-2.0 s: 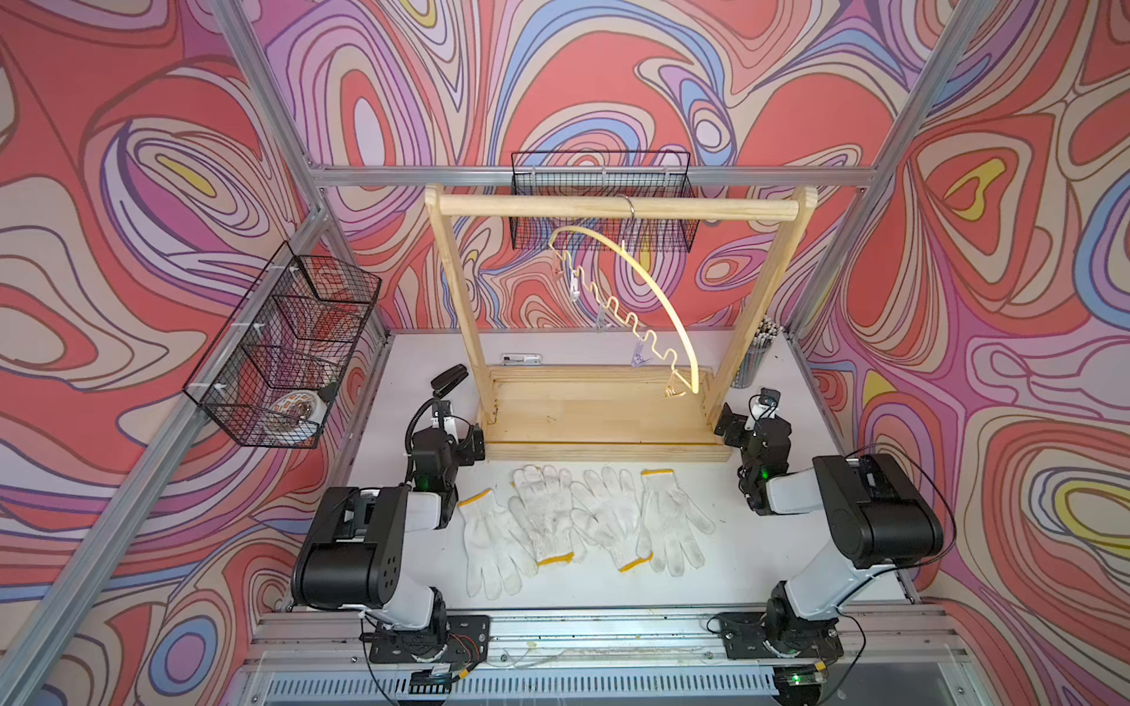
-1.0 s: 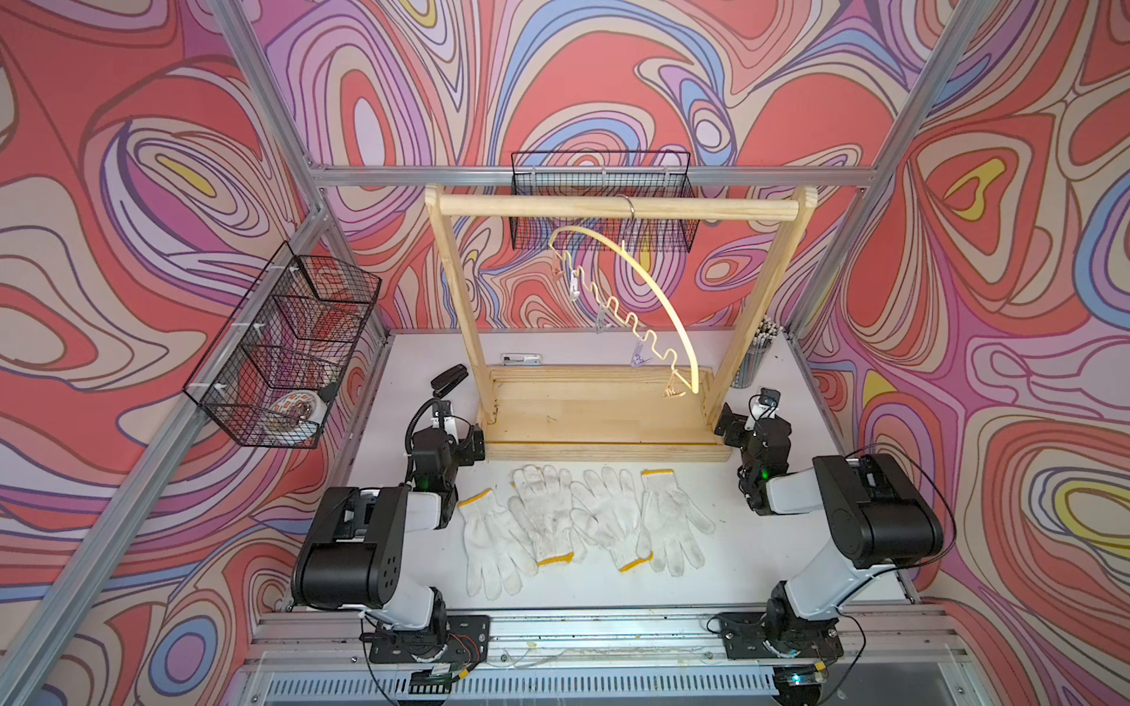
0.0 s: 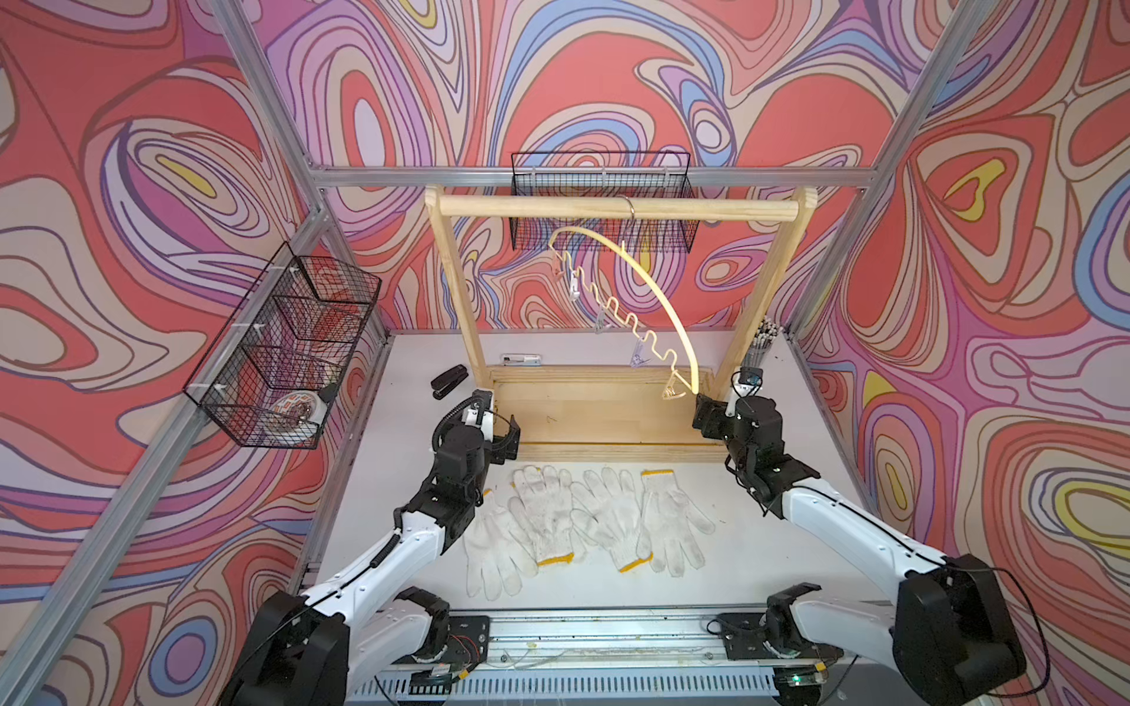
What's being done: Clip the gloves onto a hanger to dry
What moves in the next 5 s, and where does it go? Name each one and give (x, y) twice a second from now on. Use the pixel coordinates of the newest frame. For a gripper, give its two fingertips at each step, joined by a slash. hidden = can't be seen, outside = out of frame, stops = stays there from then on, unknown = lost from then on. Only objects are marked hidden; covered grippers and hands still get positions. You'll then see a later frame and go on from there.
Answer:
white glove with yellow cuff: (673, 519) (673, 519) (672, 519) (671, 519) (669, 519) (667, 505) (652, 480) (636, 461) stops
robot's left gripper: (463, 409)/(510, 416) (483, 403)/(529, 415) (488, 403)/(534, 417) (492, 405)/(538, 421) (496, 406)/(540, 423) (527, 407)/(568, 428) (560, 419)/(592, 438) (590, 430)/(608, 445) (611, 430)/(622, 442) (618, 431)/(623, 435) (622, 431)/(624, 433)
robot's right gripper: (699, 395)/(736, 400) (691, 449)/(716, 456) (669, 484)/(690, 489) (659, 485)/(675, 486) (658, 483)/(660, 483) (663, 467)/(664, 467) (654, 454)/(655, 454) (642, 438)/(643, 438) stops

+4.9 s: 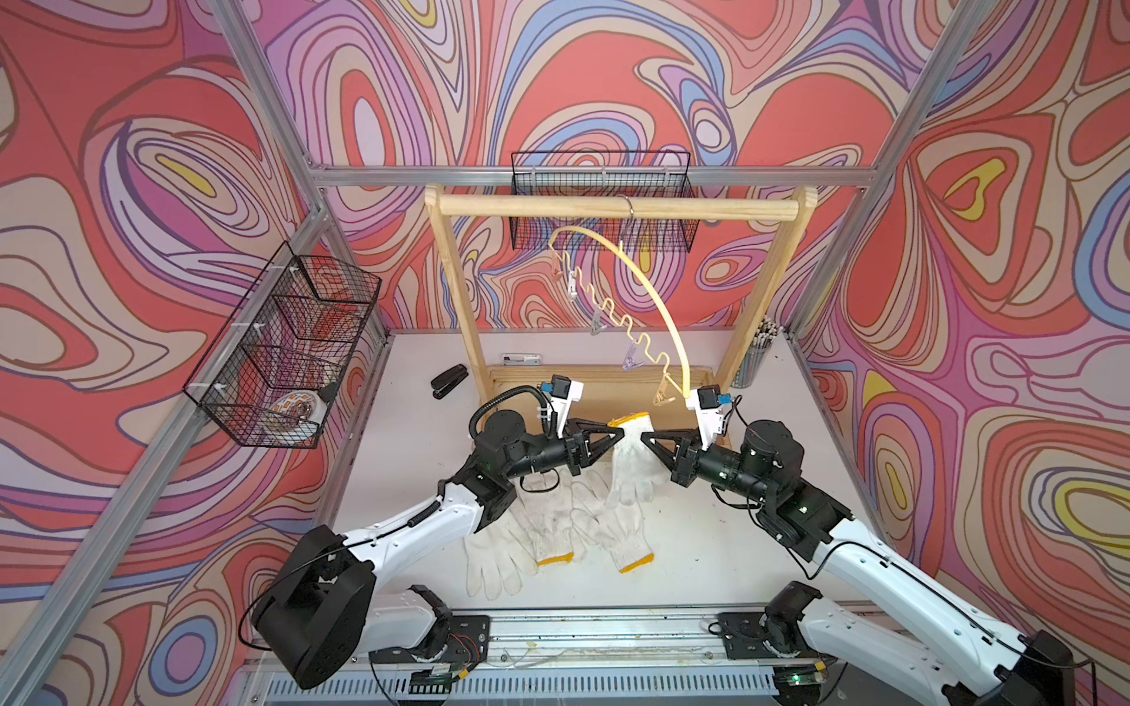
white glove with yellow cuff: (632, 459) (609, 448) (586, 437) (566, 418) (547, 385) (539, 353) (549, 351) (545, 353) (544, 353) (542, 350) (536, 339)
robot's left gripper: (621, 431)/(624, 434) (616, 426)/(617, 427) (585, 415)/(586, 416) (564, 402)/(566, 403) (548, 372)/(550, 372) (541, 331)/(542, 332) (548, 328)/(550, 329) (544, 331)/(546, 332) (543, 333)/(545, 333) (542, 330)/(544, 331) (538, 313)/(539, 314)
robot's right gripper: (642, 435)/(643, 435) (646, 443)/(655, 438) (671, 426)/(691, 423) (665, 396)/(682, 396) (635, 342)/(648, 341) (621, 307)/(628, 305) (623, 327)/(629, 325) (638, 317)/(646, 314) (617, 314)/(626, 309) (582, 314)/(589, 309) (577, 294)/(583, 289)

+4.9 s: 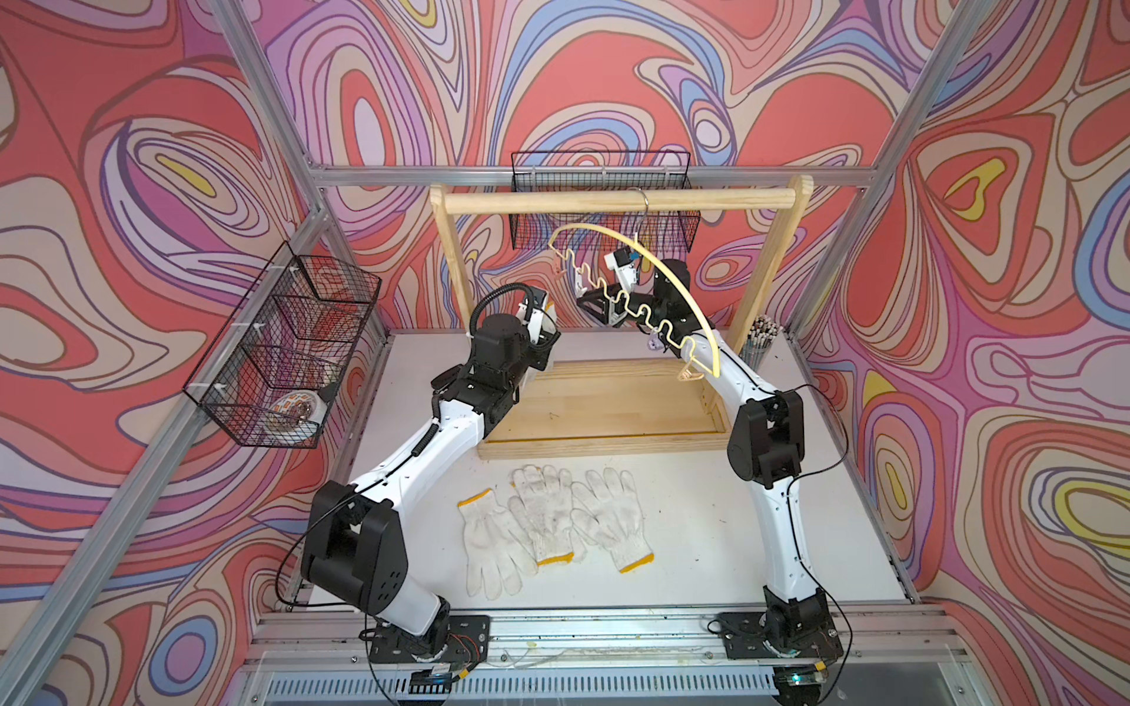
white glove with yellow cuff: (537, 342) (533, 328) (543, 337) (556, 359) (571, 394) (581, 409) (592, 409) (600, 407) stops
curved yellow clip hanger: (641, 297) (641, 298) (641, 297) (642, 299) (649, 307) (660, 314) stops
robot's left gripper: (538, 319)/(540, 320) (536, 305)/(538, 305) (535, 301)/(537, 302) (552, 328)/(554, 329) (575, 369)/(576, 370) (585, 384)/(585, 385) (595, 379)/(596, 380) (600, 382)/(601, 383) (602, 378)/(603, 379) (602, 376)/(603, 377) (594, 371)/(601, 378)
robot's right gripper: (577, 301)/(584, 296) (577, 292)/(583, 287) (574, 301)/(581, 295) (606, 331)/(614, 327) (613, 369)/(619, 364) (619, 382)/(622, 375) stops

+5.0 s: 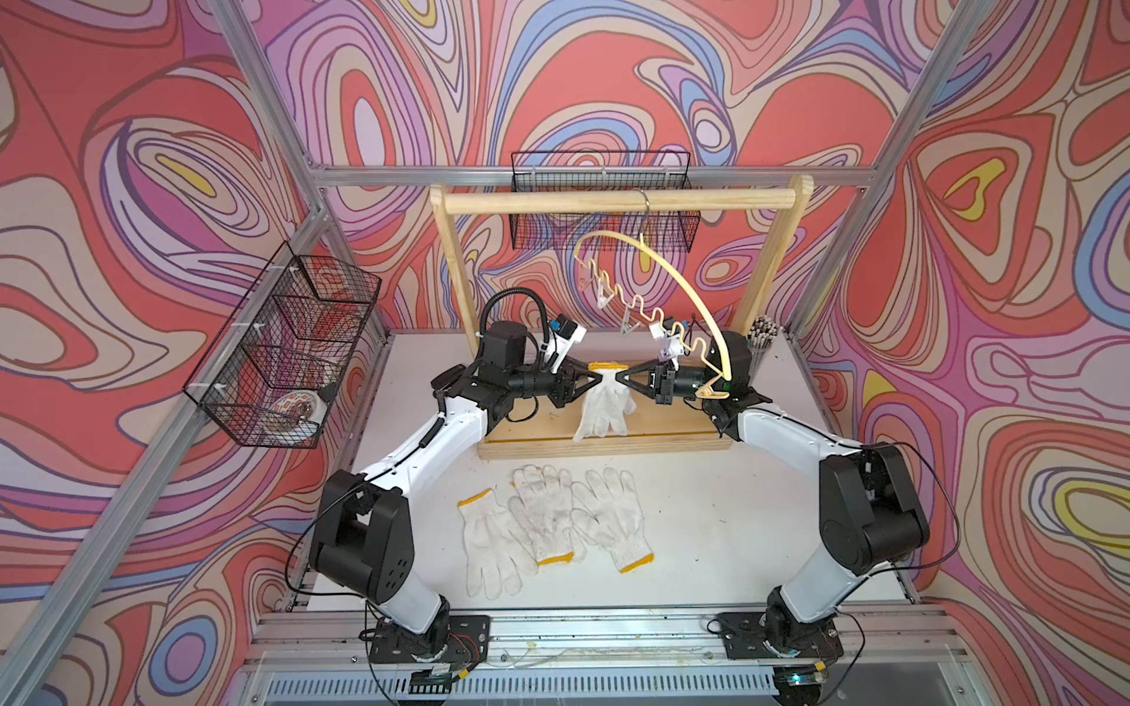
white glove with yellow cuff: (606, 402) (613, 382) (618, 357) (619, 345) (616, 341) (614, 343) (613, 344) (613, 344) (609, 339) (600, 334) (596, 332)
robot's left gripper: (594, 371)/(601, 378) (566, 355)/(592, 371) (557, 307)/(584, 320) (555, 286)/(583, 302) (566, 277)/(592, 294) (575, 260)/(594, 273) (582, 265)/(596, 276) (584, 270)/(595, 279) (584, 273)/(587, 275) stops
robot's right gripper: (617, 376)/(617, 375) (617, 357)/(618, 356) (627, 329)/(628, 329) (626, 322)/(627, 322) (623, 317)/(623, 316) (622, 318)/(622, 318) (621, 319)/(622, 319) (621, 319)/(622, 319) (619, 315)/(620, 315) (612, 309)/(612, 309) (604, 306)/(604, 305)

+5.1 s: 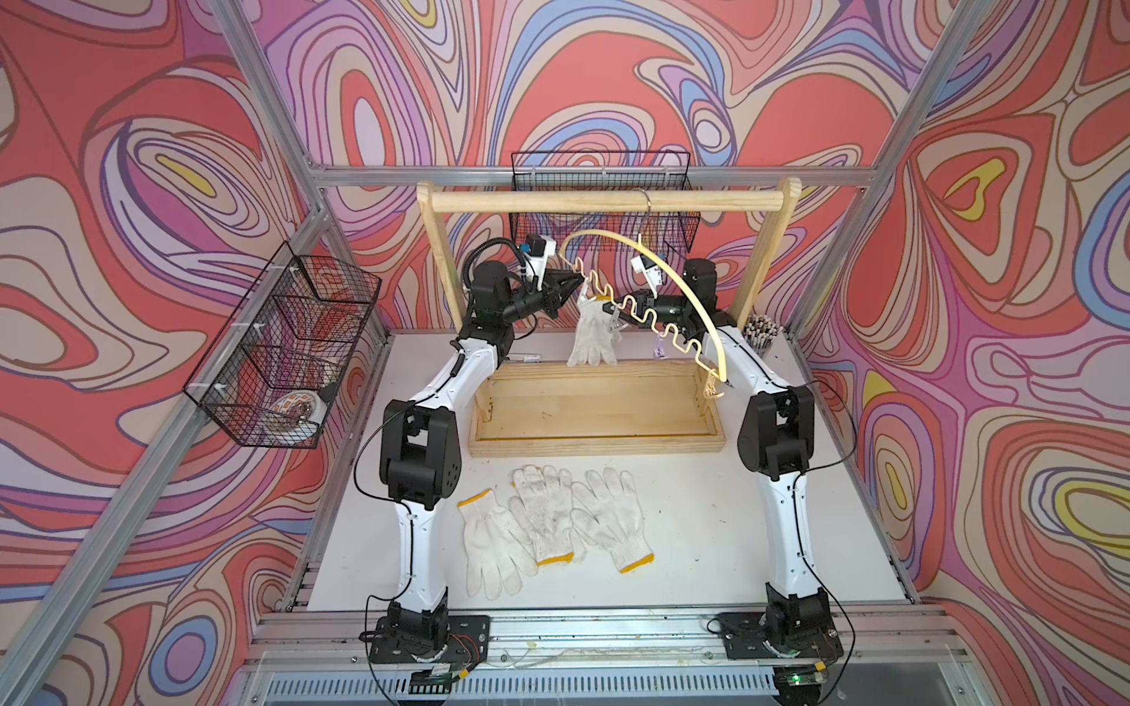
white glove with yellow cuff: (595, 332) (583, 344) (591, 332) (581, 336) (579, 340) (577, 342) (574, 342) (574, 342) (581, 349) (573, 343) (570, 338)
wooden rack with tray base: (606, 318) (606, 318) (591, 319) (589, 319) stops
robot's left gripper: (581, 274)/(583, 275) (583, 278)/(585, 279) (571, 279)/(572, 280) (575, 271)/(576, 273) (576, 281)/(577, 282) (572, 282)/(573, 284) (571, 285)/(572, 286) (571, 287)/(571, 288) (570, 294)/(571, 296) (567, 293)/(573, 303) (561, 293)/(572, 307)

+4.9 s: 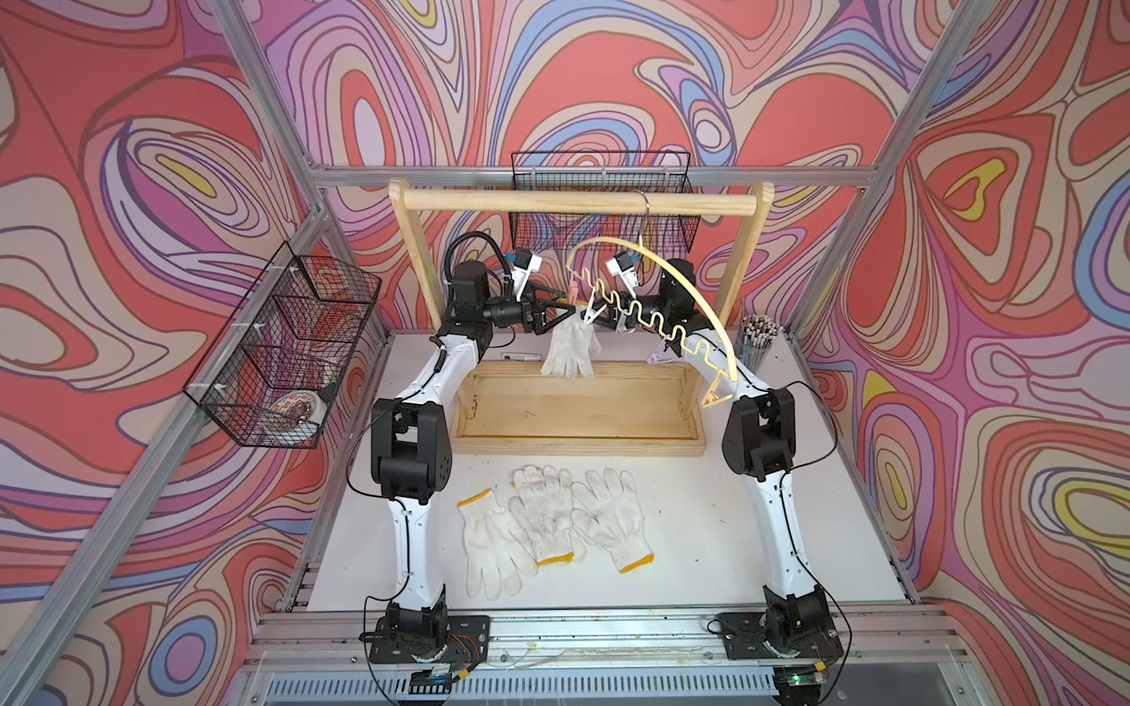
white glove with yellow cuff: (570, 344) (570, 323) (580, 318) (589, 320) (595, 325) (601, 327) (600, 331) (597, 331) (592, 324) stops
robot's left gripper: (564, 295)/(573, 309) (540, 280)/(557, 295) (540, 291)/(561, 306) (549, 302)/(572, 318) (554, 320)/(582, 337) (555, 317)/(585, 335) (559, 319)/(590, 338) (570, 322)/(599, 344) (560, 333)/(591, 355) (546, 368)/(578, 387) (536, 394)/(569, 410)
robot's right gripper: (583, 313)/(582, 311) (581, 313)/(585, 307) (584, 316)/(597, 308) (586, 318)/(608, 308) (599, 327)/(625, 317) (606, 333)/(633, 324) (618, 334)/(647, 327) (622, 352)/(650, 346) (629, 381)/(655, 375) (634, 409)/(655, 404) (639, 431)/(655, 428)

